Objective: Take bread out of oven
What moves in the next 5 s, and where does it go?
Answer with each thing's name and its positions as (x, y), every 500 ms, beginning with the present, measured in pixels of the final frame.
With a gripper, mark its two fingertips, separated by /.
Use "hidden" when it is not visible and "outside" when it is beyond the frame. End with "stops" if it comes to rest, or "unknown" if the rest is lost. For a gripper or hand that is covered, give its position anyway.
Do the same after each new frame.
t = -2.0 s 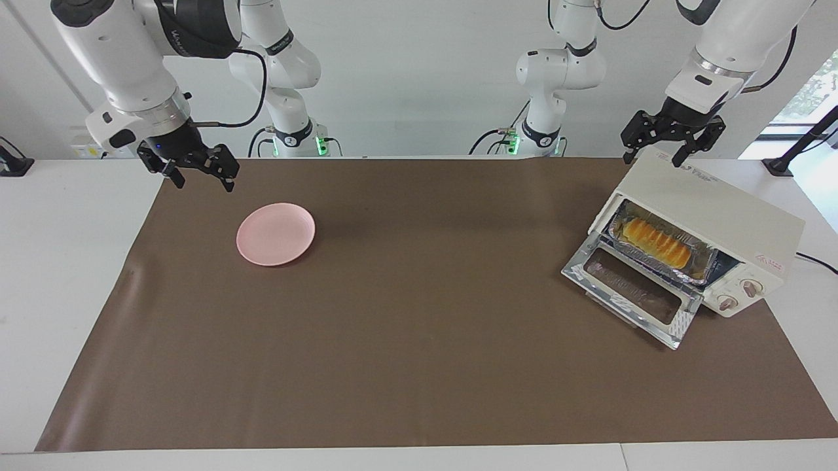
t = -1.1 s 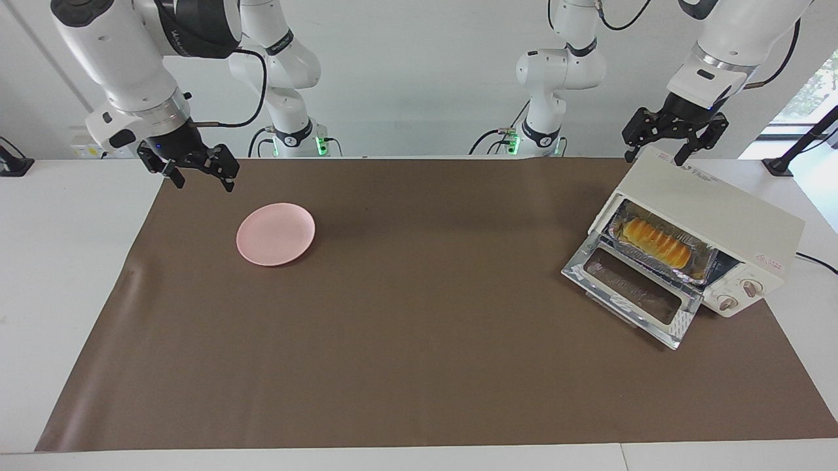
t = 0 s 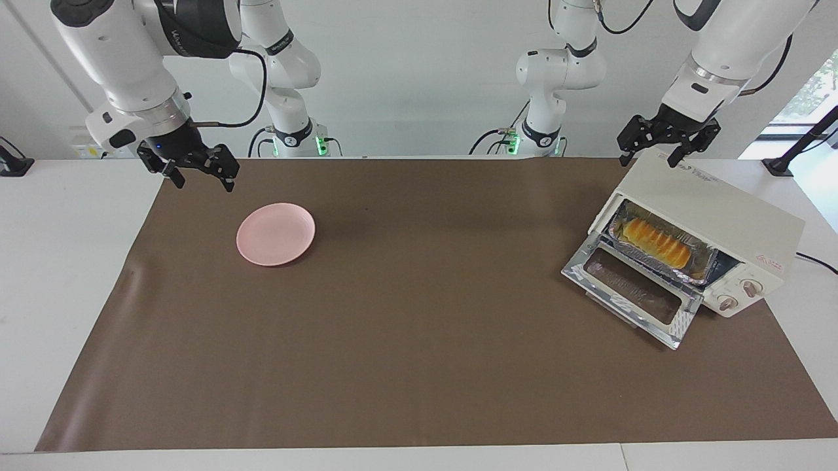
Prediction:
robot's left gripper: (627, 162)/(672, 163) (623, 204)/(667, 197) (635, 259)/(673, 239) (647, 283)/(672, 254) (643, 279)/(665, 250) (634, 280)/(654, 251) (629, 281)/(649, 253) (629, 283)/(648, 255) (631, 283)/(648, 258) (639, 279)/(650, 263) (644, 272)/(644, 272)

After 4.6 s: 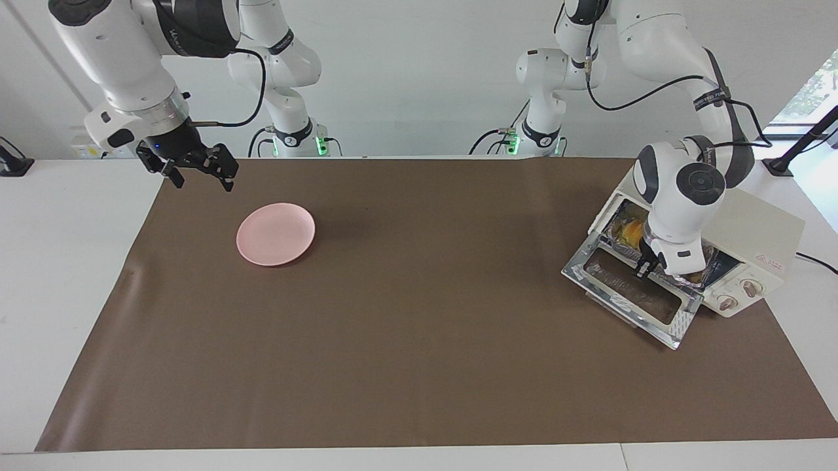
golden ridged bread loaf: (655, 245) (651, 254) (633, 265) (564, 280) (485, 281) (462, 277) (419, 268) (414, 268) stops
aluminium foil tray: (659, 246) (656, 253) (639, 263) (570, 278) (494, 279) (471, 274) (423, 266) (414, 268) (406, 263) stops
robot's left gripper: (640, 278)/(648, 265) (644, 273)/(645, 273) (625, 286)/(626, 285) (536, 294)/(536, 293) (450, 291)/(450, 291) (438, 289)/(439, 289) (393, 273)/(394, 273) (387, 273)/(388, 273) (378, 273)/(384, 273) (368, 280)/(405, 276) (421, 269)/(463, 262)
robot's right gripper: (182, 184)/(228, 188) (182, 184)/(228, 188) (182, 184)/(228, 188) (182, 184)/(228, 188) (185, 184)/(230, 188) (185, 184)/(230, 188) (184, 183)/(228, 187) (181, 184)/(225, 188) (183, 187)/(227, 190) (184, 190)/(228, 193) (202, 198)/(246, 199)

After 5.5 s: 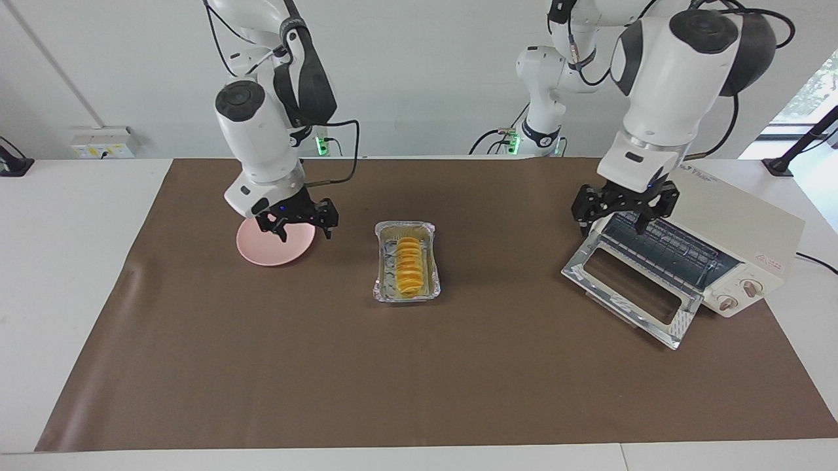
golden ridged bread loaf: (409, 264) (409, 264) (409, 264) (408, 265) (397, 270) (329, 280) (270, 292) (259, 303) stops
aluminium foil tray: (406, 263) (406, 263) (406, 263) (405, 263) (394, 267) (322, 276) (261, 289) (250, 302) stops
robot's left gripper: (582, 235)/(632, 233) (638, 192)/(686, 190) (654, 167)/(698, 167) (635, 165)/(679, 166) (627, 166)/(672, 169) (613, 175)/(658, 176) (619, 174)/(664, 175) stops
robot's right gripper: (284, 237)/(325, 235) (336, 256)/(373, 254) (357, 262)/(391, 260) (364, 262)/(390, 263) (377, 266)/(378, 266) (296, 275)/(296, 275) (215, 288)/(215, 288) (229, 298)/(230, 298) (232, 297)/(234, 297) (216, 296)/(248, 292) (234, 297)/(270, 293)

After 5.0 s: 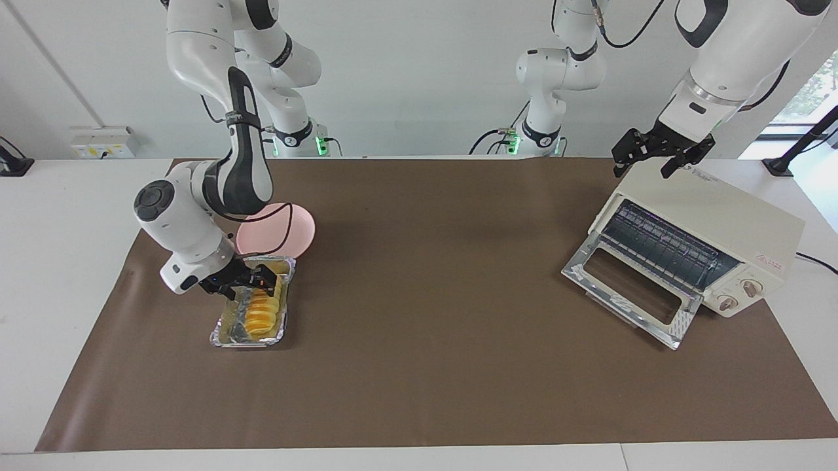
golden ridged bread loaf: (263, 304) (263, 304) (261, 302) (257, 278) (265, 235) (280, 216) (281, 224) (276, 232) stops
robot's right gripper: (234, 297)/(270, 293) (241, 295)/(276, 293) (255, 297)/(266, 296) (253, 277)/(257, 276) (264, 216)/(268, 215) (281, 205)/(285, 205) (282, 215)/(285, 215) (277, 224)/(280, 224) (269, 226)/(284, 224) (247, 219)/(283, 213) (212, 191)/(255, 185)

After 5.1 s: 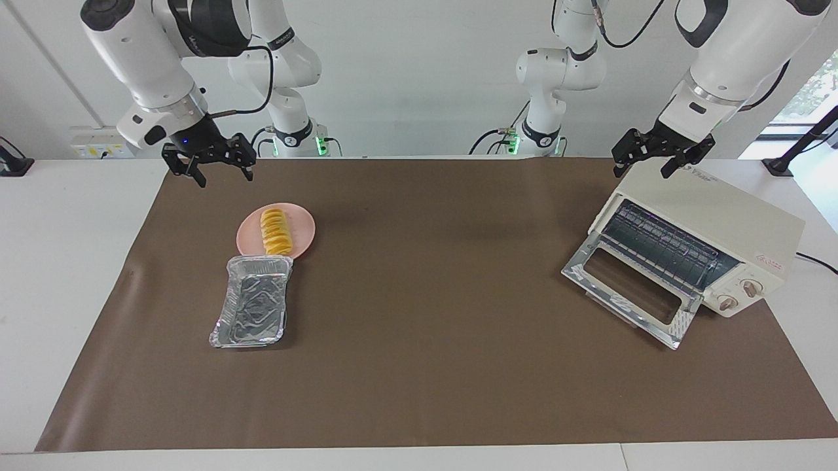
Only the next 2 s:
robot's right gripper: (204, 182)/(247, 176) (180, 167)/(227, 163) (176, 181)/(224, 177) (172, 180)/(220, 177) (168, 176)/(215, 178)

